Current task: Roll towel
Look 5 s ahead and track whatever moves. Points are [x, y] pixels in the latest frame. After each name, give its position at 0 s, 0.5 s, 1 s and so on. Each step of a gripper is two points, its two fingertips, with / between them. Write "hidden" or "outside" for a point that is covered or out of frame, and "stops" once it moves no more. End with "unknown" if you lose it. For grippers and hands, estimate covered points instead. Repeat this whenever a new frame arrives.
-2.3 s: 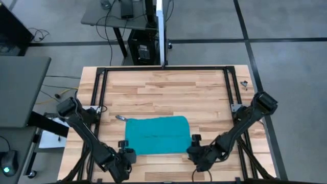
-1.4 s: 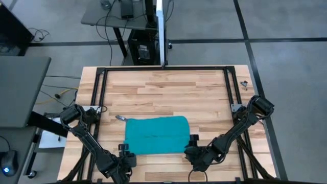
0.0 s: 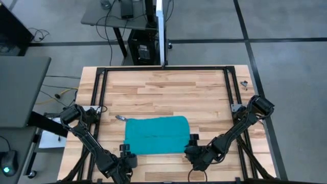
teal towel: [157, 135] [157, 135] [157, 135] [157, 135] [157, 135] [157, 137] [158, 148] [159, 154] [159, 149] [159, 147] [158, 146]
robot's left gripper: [133, 159]/[133, 165] [137, 154]/[137, 160] [134, 150]/[134, 155] [134, 149]/[135, 155] [134, 150]/[135, 155] [135, 151]/[135, 152] [130, 164]/[130, 164] [129, 166]/[129, 166] [131, 152]/[131, 152] [131, 149]/[131, 150] [131, 147]/[131, 150]
robot's right gripper: [185, 156]/[184, 147] [184, 156]/[184, 147] [184, 155]/[183, 146] [184, 155]/[183, 147] [183, 152]/[183, 144] [184, 150]/[184, 147] [186, 165]/[186, 164] [188, 173]/[188, 173] [189, 161]/[189, 161] [187, 156]/[187, 155] [187, 151]/[188, 148]

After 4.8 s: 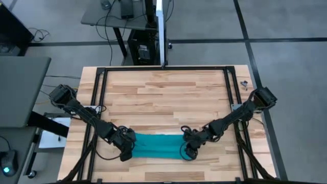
robot's left gripper: [131, 148]/[131, 150] [130, 144]/[130, 149] [134, 143]/[134, 148] [131, 141]/[132, 146] [136, 140]/[136, 146] [136, 144]/[135, 150] [137, 154]/[137, 160] [138, 149]/[138, 156] [137, 149]/[136, 155] [135, 147]/[135, 153] [136, 146]/[136, 152]
robot's right gripper: [185, 152]/[185, 150] [186, 151]/[188, 144] [185, 153]/[186, 146] [185, 153]/[186, 145] [183, 152]/[183, 144] [182, 154]/[180, 144] [184, 159]/[184, 150] [181, 155]/[182, 145] [180, 155]/[181, 146] [180, 157]/[179, 148] [180, 154]/[180, 145]

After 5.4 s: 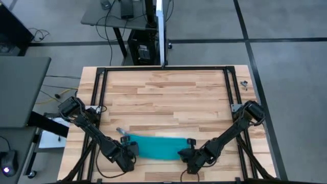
teal towel: [157, 148] [154, 158] [153, 151] [153, 142] [156, 137] [157, 132] [157, 130] stops
robot's left gripper: [134, 153]/[134, 153] [130, 160]/[130, 160] [130, 151]/[130, 151] [129, 142]/[129, 142] [133, 133]/[133, 133] [134, 128]/[134, 129] [135, 120]/[135, 124] [132, 124]/[132, 127] [128, 131]/[128, 134] [126, 130]/[127, 133] [131, 128]/[131, 131]
robot's right gripper: [183, 157]/[183, 157] [185, 170]/[185, 170] [181, 160]/[181, 160] [179, 150]/[179, 150] [182, 141]/[182, 141] [180, 132]/[181, 132] [179, 124]/[180, 123] [177, 123]/[177, 122] [177, 137]/[177, 137] [181, 134]/[181, 134] [177, 126]/[177, 126]

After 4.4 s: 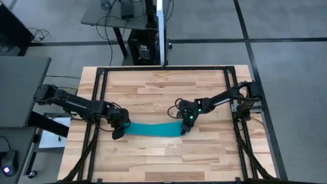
robot's left gripper: [124, 131]/[124, 134] [129, 128]/[129, 131] [131, 128]/[131, 131] [129, 127]/[129, 131] [133, 124]/[133, 127] [134, 110]/[134, 110] [131, 107]/[131, 108] [133, 107]/[134, 108] [135, 105]/[135, 106] [132, 108]/[131, 109] [127, 108]/[127, 109]
robot's right gripper: [181, 134]/[181, 134] [183, 127]/[183, 127] [173, 134]/[173, 134] [178, 135]/[178, 135] [174, 133]/[174, 133] [187, 108]/[187, 108] [203, 111]/[203, 111] [207, 112]/[207, 112] [204, 106]/[204, 106] stops

